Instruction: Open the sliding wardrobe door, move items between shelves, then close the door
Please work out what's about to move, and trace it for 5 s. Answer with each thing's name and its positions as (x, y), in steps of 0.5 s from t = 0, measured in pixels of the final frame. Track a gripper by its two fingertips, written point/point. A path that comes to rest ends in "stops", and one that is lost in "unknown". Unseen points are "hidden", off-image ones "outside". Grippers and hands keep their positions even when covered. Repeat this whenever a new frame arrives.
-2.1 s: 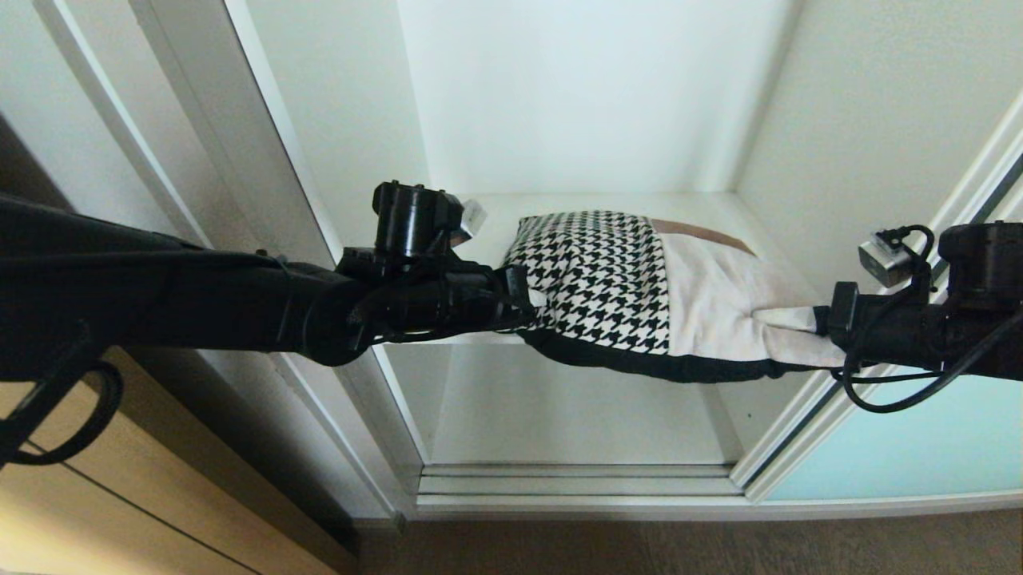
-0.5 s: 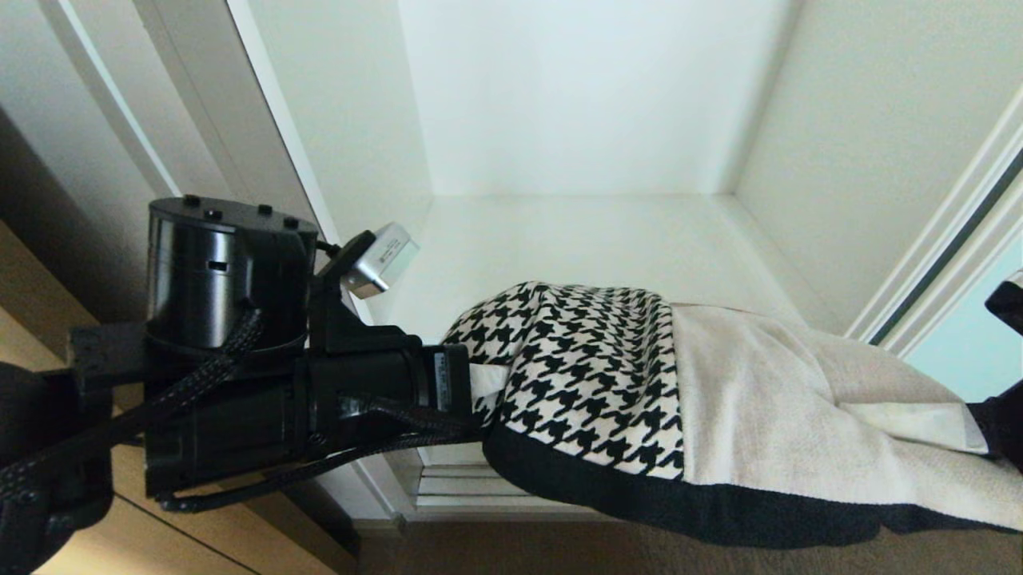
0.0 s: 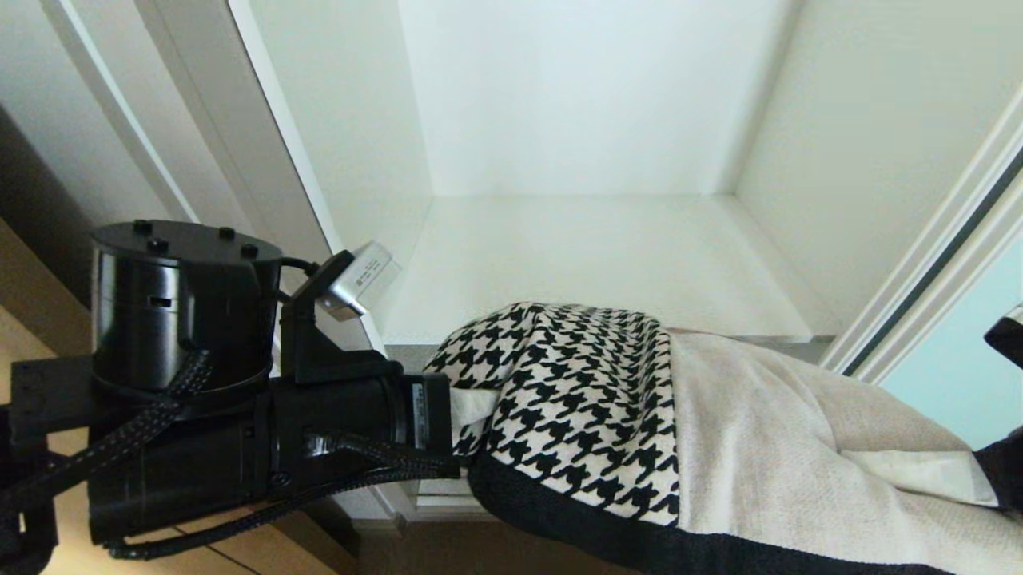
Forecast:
houndstooth patchwork cushion: (703, 446) (712, 450) (713, 461) (713, 471) (712, 476) (706, 484) (694, 490) (682, 498) (674, 507) (666, 513) (665, 517)
robot's left gripper: (493, 394)/(500, 395) (522, 404)/(529, 405) (525, 413)/(532, 414) (526, 411)/(533, 412) (524, 413)/(531, 414) (514, 422)/(521, 423) (513, 429)/(520, 430) (509, 449)/(516, 450) (507, 460)/(514, 461) (512, 474)/(518, 475) (510, 482)/(517, 483)
robot's right gripper: (842, 464)/(841, 467) (817, 468)/(816, 470) (812, 473)/(812, 476) (812, 475)/(812, 477) (811, 473)/(811, 475) (807, 477)/(806, 480) (799, 482)/(800, 484) (788, 497)/(789, 499) (777, 507)/(778, 508) (755, 500)/(757, 502) (751, 507)/(754, 509)

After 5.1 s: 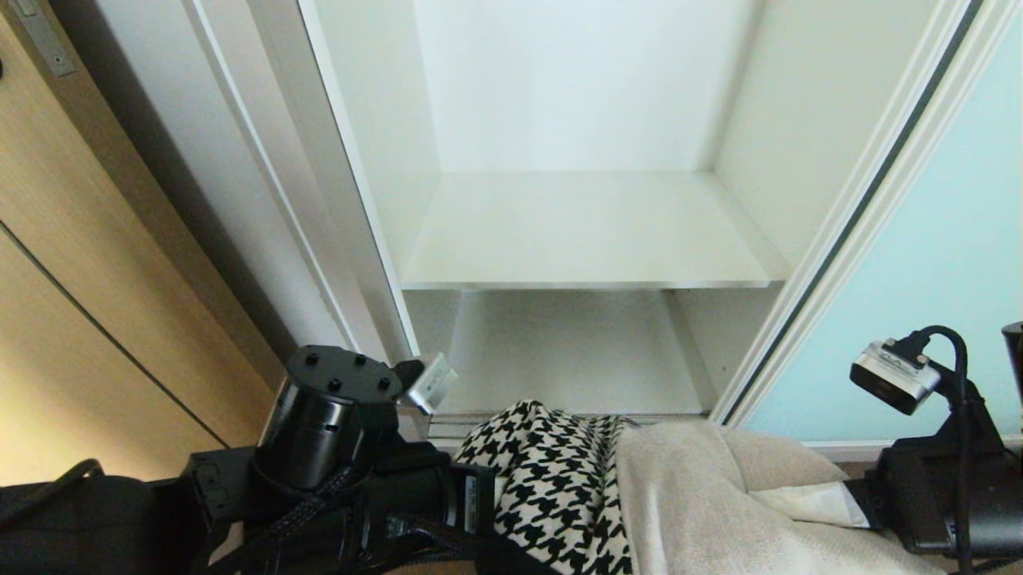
houndstooth patchwork cushion: (665, 517) (665, 517) (660, 512) (657, 500) (654, 492) (649, 476) (636, 443) (615, 389) (603, 351) (591, 313) (587, 277)
robot's left gripper: (511, 481)/(518, 482) (512, 482)/(518, 483) (514, 487)/(521, 489) (522, 481)/(528, 483) (529, 466)/(536, 467) (532, 456)/(538, 457) (527, 422)/(534, 422) (511, 369)/(516, 368) (506, 343)/(511, 342) (490, 300)/(495, 300) (481, 265)/(487, 264)
robot's right gripper: (752, 508)/(754, 510) (753, 515)/(756, 517) (746, 515)/(749, 517) (732, 503)/(736, 506) (726, 495)/(730, 497) (723, 486)/(727, 488) (702, 449)/(706, 452) (671, 386)/(676, 390) (663, 337)/(667, 341) (651, 298)/(654, 301) (661, 271)/(665, 273)

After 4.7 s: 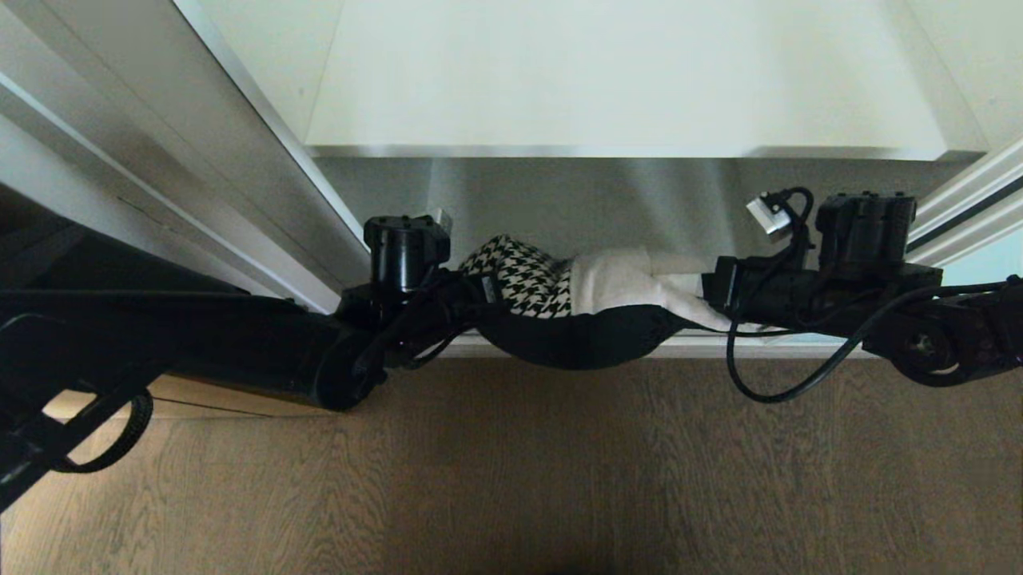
houndstooth patchwork cushion: (587, 300) (586, 270) (582, 300) (581, 310) (577, 308) (572, 301) (567, 284) (563, 268) stops
robot's left gripper: (487, 287)/(492, 286) (478, 252)/(484, 252) (484, 290)/(489, 290) (483, 353)/(487, 353) (483, 365)/(487, 365) (483, 360)/(487, 359) (478, 337)/(482, 337) (469, 318)/(473, 318) (469, 320)/(473, 320) (460, 327)/(476, 327) (445, 321)/(483, 318)
robot's right gripper: (652, 285)/(656, 288) (666, 266)/(670, 268) (653, 303)/(657, 305) (647, 359)/(650, 361) (645, 355)/(649, 357) (639, 350)/(643, 352) (634, 335)/(638, 337) (630, 320)/(634, 322) (628, 323)/(633, 325) (631, 329)/(636, 331) (631, 333)/(635, 335)

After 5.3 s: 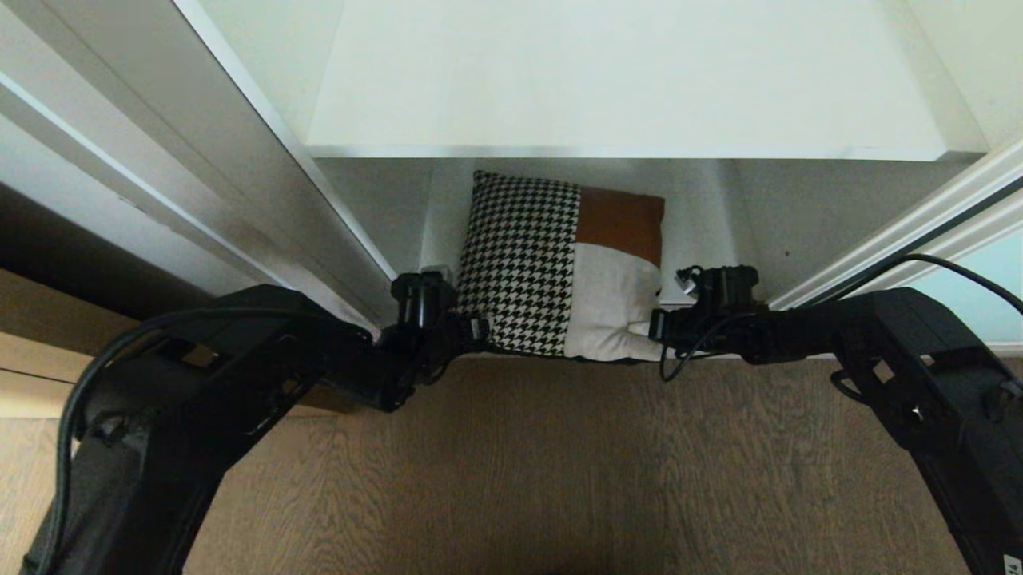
robot's left gripper: (442, 324)/(487, 322) (477, 383)/(479, 383) (485, 424)/(486, 424) (491, 400)/(492, 400) (504, 364)/(505, 364) (506, 343)/(507, 344) (516, 338)/(516, 338) (519, 344)/(520, 345) stops
robot's right gripper: (628, 334)/(633, 336) (630, 333)/(635, 335) (630, 333)/(635, 335) (625, 331)/(629, 333) (620, 328)/(625, 330) (625, 318)/(630, 320) (628, 315)/(632, 317) (625, 308)/(646, 316) (629, 306)/(661, 318) (639, 319)/(673, 329) (657, 352)/(658, 352)

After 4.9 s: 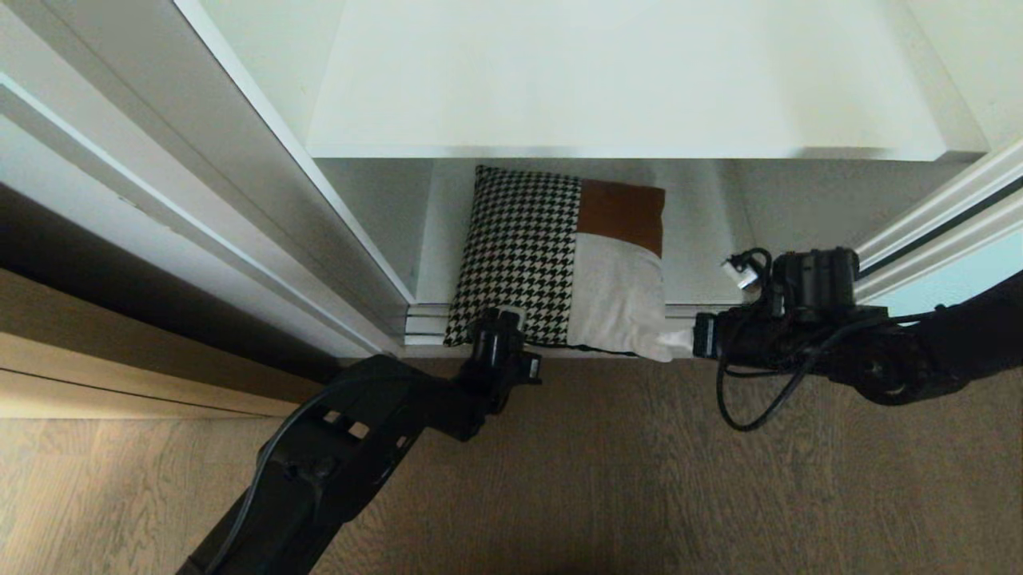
robot's left gripper: (521, 349)/(522, 349) (515, 350)/(515, 350) (514, 351)/(515, 351) (515, 344)/(516, 344) (510, 339)/(510, 339) (507, 335)/(508, 335) (506, 330)/(506, 330) (518, 332)/(519, 332) (507, 318)/(508, 318) (448, 292)/(450, 292) (312, 306)/(313, 306)
robot's right gripper: (658, 341)/(662, 342) (654, 381)/(654, 381) (639, 405)/(640, 405) (618, 390)/(619, 390) (613, 369)/(614, 369) (613, 335)/(614, 335) (623, 338)/(624, 338) (622, 369)/(623, 370) (638, 407)/(639, 407) (678, 421)/(680, 421) (814, 437)/(816, 437)

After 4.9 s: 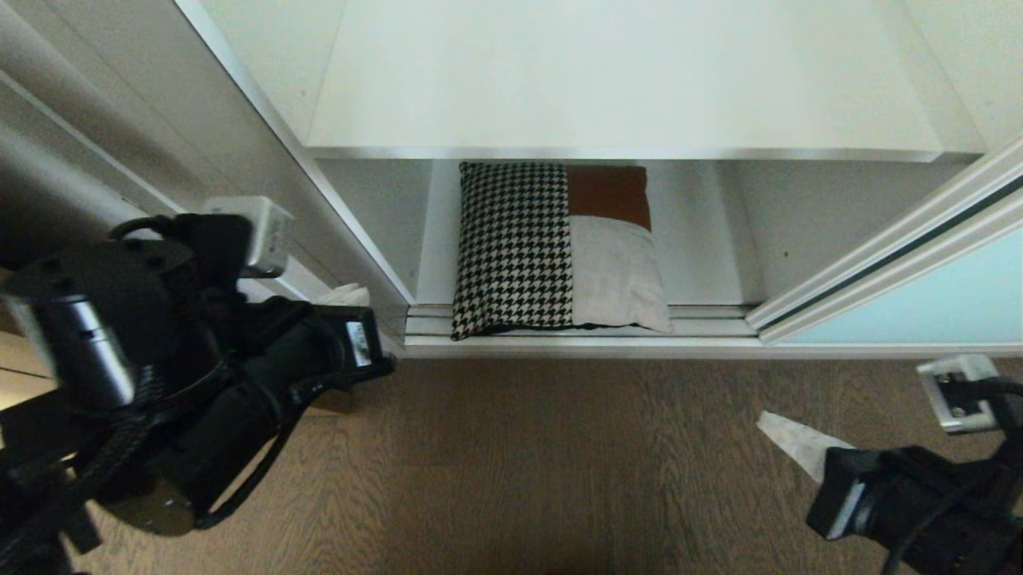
robot's left gripper: (357, 295)/(359, 296) (158, 348)/(160, 348) outside outside outside outside stops
robot's right gripper: (769, 429)/(771, 429) (923, 470)/(925, 469) (970, 501)/(971, 501) (986, 524)/(987, 523) (971, 568)/(971, 566) (994, 552)/(995, 551) (1011, 541)/(1011, 540) outside outside outside outside

